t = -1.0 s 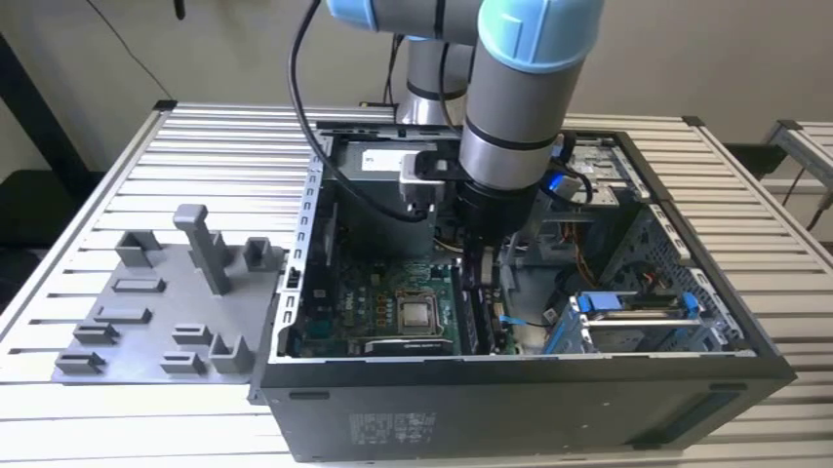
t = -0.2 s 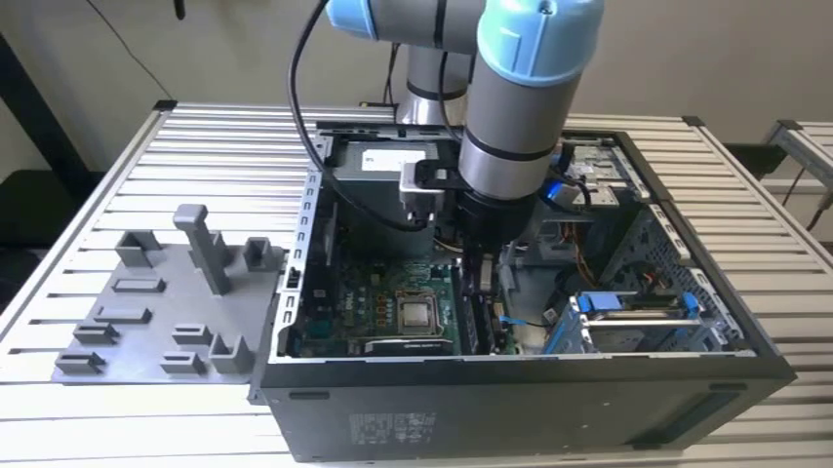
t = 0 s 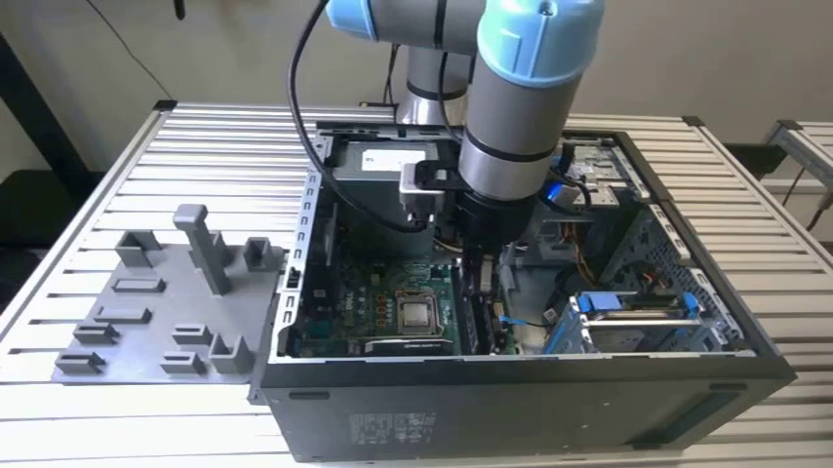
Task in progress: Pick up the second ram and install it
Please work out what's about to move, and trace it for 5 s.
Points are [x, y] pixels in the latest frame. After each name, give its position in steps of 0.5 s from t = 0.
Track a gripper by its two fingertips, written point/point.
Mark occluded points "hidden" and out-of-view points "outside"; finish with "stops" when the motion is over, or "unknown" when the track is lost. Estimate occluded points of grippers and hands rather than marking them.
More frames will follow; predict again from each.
gripper: [470, 293]/[470, 293] [470, 295]/[470, 296] [470, 296]/[470, 296] [470, 298]/[470, 299] [469, 301]/[469, 302] [468, 303]/[468, 303] [469, 302]/[469, 303] [471, 293]/[471, 293] [473, 284]/[473, 284] [475, 274]/[475, 274] [476, 268]/[476, 268]

